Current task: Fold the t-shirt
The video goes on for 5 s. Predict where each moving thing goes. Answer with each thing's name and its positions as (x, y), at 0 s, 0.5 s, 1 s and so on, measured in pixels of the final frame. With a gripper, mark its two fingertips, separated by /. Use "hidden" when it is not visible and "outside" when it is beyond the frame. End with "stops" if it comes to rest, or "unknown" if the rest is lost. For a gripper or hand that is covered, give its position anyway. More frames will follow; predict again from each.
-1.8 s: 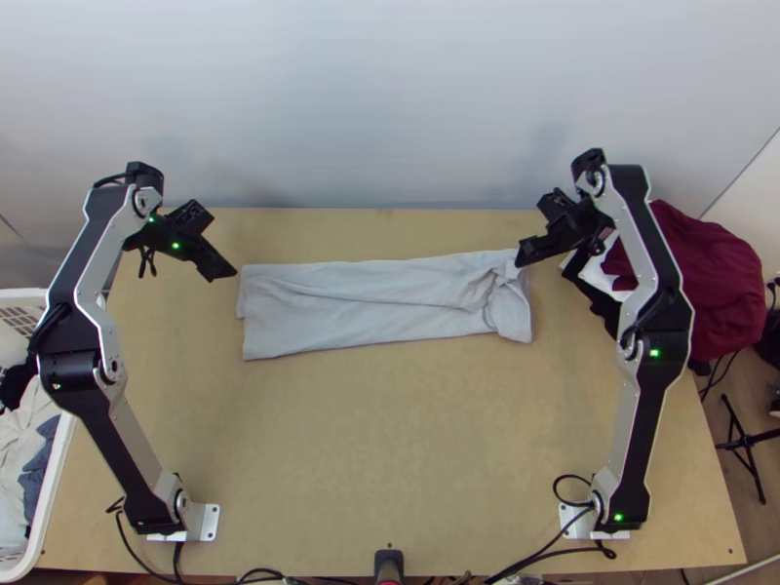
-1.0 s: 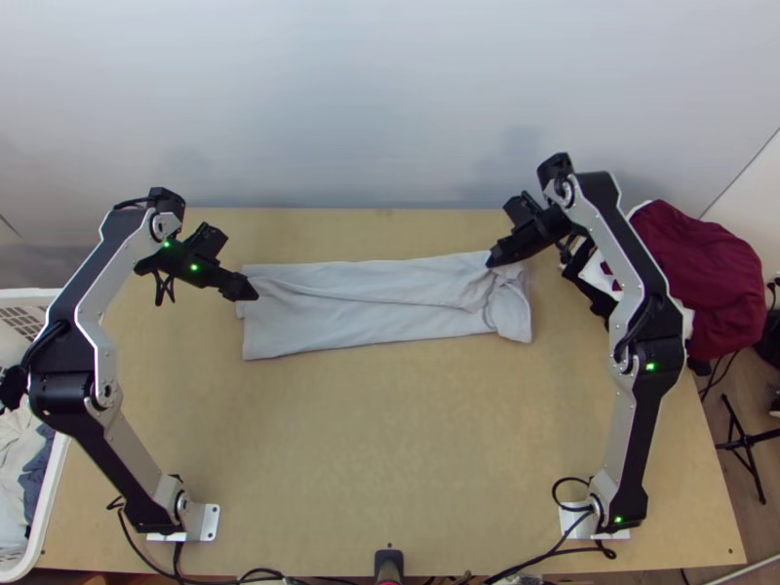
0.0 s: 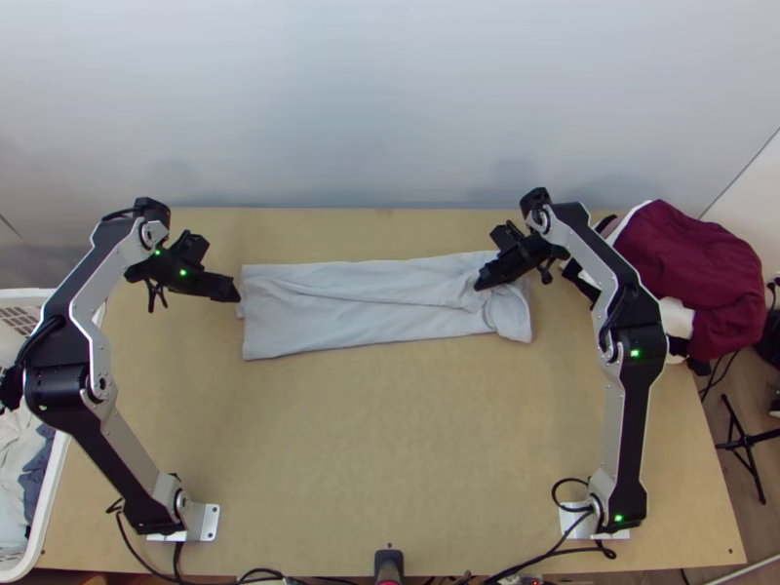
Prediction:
light grey t-shirt: (385, 302) (385, 302) (385, 302) (385, 302) (388, 302) (390, 301) (389, 301) (406, 298) (440, 294) (463, 292) (466, 294)
robot's left gripper: (213, 296)/(242, 302) (224, 303)/(250, 304) (237, 313)/(262, 312) (247, 320)/(271, 317) (276, 322)/(291, 318) (290, 314)/(291, 313) (278, 313)/(279, 313) (315, 286)/(316, 285) (420, 274)/(421, 274) (495, 286)/(496, 287) (510, 293)/(514, 296)
robot's right gripper: (473, 290)/(473, 290) (472, 291)/(472, 291) (473, 291)/(473, 291) (473, 293)/(474, 293) (472, 295)/(473, 295) (471, 296)/(472, 296) (470, 297)/(470, 297) (468, 298)/(468, 298) (489, 282)/(489, 282) (537, 288)/(537, 288) (546, 304)/(546, 304)

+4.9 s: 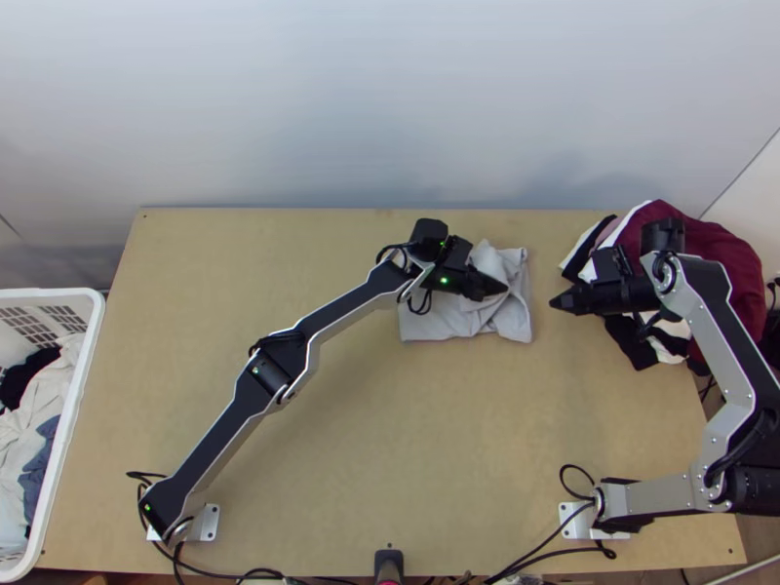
robot's left gripper: (509, 294)/(510, 295) (505, 293)/(523, 308) (457, 282)/(478, 298) (414, 281)/(437, 301) (407, 285)/(429, 306) (404, 290)/(427, 311) (403, 293)/(425, 314) (401, 294)/(424, 316) (401, 296)/(423, 317) (402, 298)/(424, 319) (403, 282)/(426, 304)
robot's right gripper: (546, 303)/(547, 303) (545, 307)/(545, 307) (544, 303)/(544, 303) (509, 290)/(509, 290) (465, 284)/(465, 284) (487, 301)/(487, 301) (548, 304)/(549, 304) (505, 293)/(505, 293) (494, 280)/(494, 280) (520, 257)/(531, 254) (526, 290)/(560, 284)

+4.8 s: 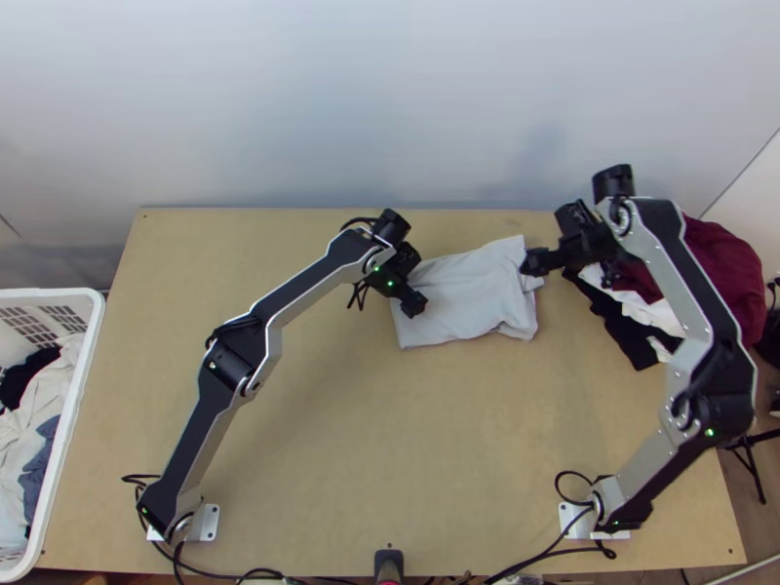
light grey t-shirt: (467, 294) (465, 294) (464, 294) (462, 294) (464, 289) (485, 262) (506, 234) (548, 197) (619, 160) (674, 162) (691, 194)
robot's left gripper: (401, 292)/(424, 314) (397, 268)/(420, 290) (364, 255)/(389, 275) (352, 260)/(377, 279) (347, 271)/(372, 291) (348, 282)/(371, 303) (343, 286)/(367, 308) (331, 300)/(355, 322) (327, 310)/(351, 332) (331, 315)/(353, 338) (337, 317)/(359, 341)
robot's right gripper: (515, 271)/(547, 264) (520, 305)/(551, 302) (504, 311)/(534, 307) (493, 311)/(522, 307) (474, 309)/(498, 309) (473, 305)/(477, 305) (486, 248)/(489, 248) (540, 169)/(543, 170) (627, 122)/(630, 123) (693, 123)/(697, 124) (708, 161)/(712, 162)

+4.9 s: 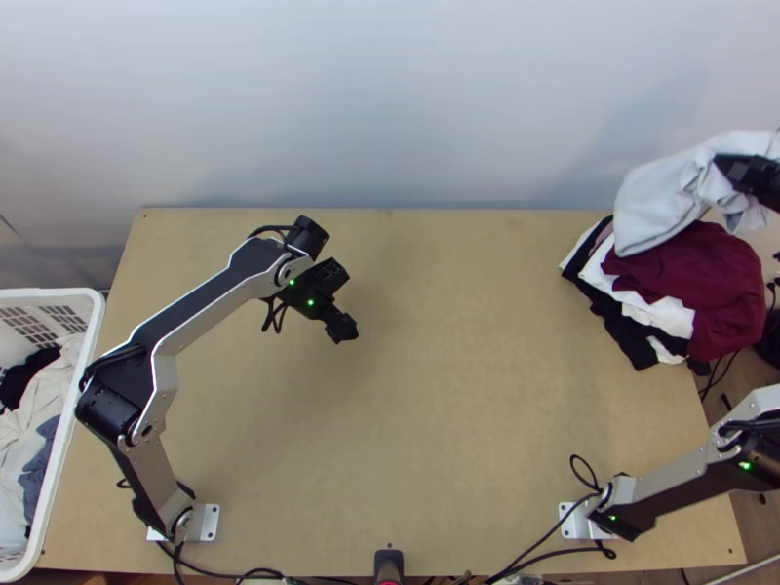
light grey t-shirt: (691, 189) (692, 213) (692, 233) (698, 244) (702, 253) (697, 252) (698, 253) (698, 253) (696, 253) stops
robot's left gripper: (336, 317)/(358, 341) (335, 320)/(357, 344) (336, 322)/(358, 347) (338, 324)/(360, 349) (338, 327)/(359, 352) (336, 327)/(357, 352) (334, 328)/(356, 354) (333, 328)/(354, 354) (316, 326)/(339, 352) stops
robot's right gripper: (709, 153)/(713, 154) (714, 181)/(718, 182) (729, 211)/(733, 211) (747, 243)/(751, 243) (728, 284)/(741, 286) (725, 267)/(764, 278) (755, 265)/outside (770, 226)/outside (680, 234)/(680, 234) (640, 241)/(659, 244) (640, 228)/(686, 235)

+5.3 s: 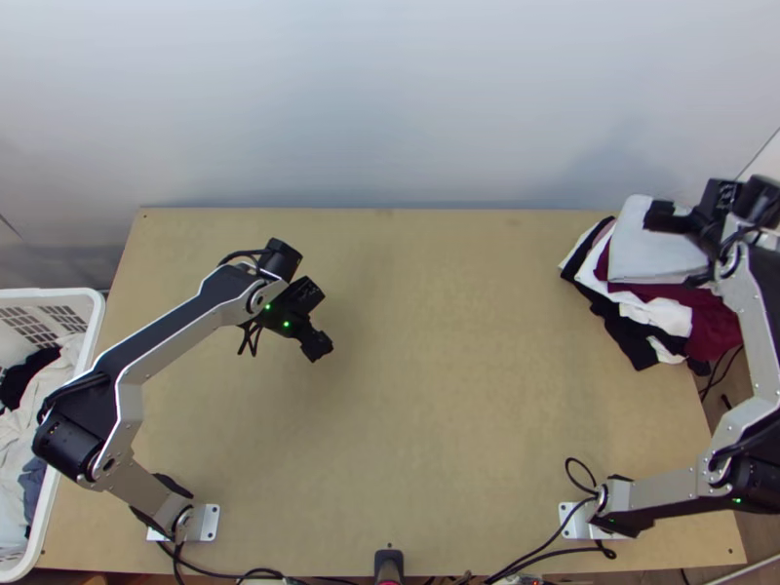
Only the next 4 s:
robot's left gripper: (309, 328)/(332, 353) (307, 326)/(330, 352) (298, 320)/(324, 347) (232, 307)/(270, 333) (190, 341)/(237, 364) (189, 351)/(235, 368) (180, 354)/(226, 368) stops
robot's right gripper: (646, 200)/(696, 205) (673, 192)/(713, 195) (679, 217)/(741, 225) (693, 307)/(764, 325) (653, 338)/(718, 352) (631, 350)/(689, 362) stops

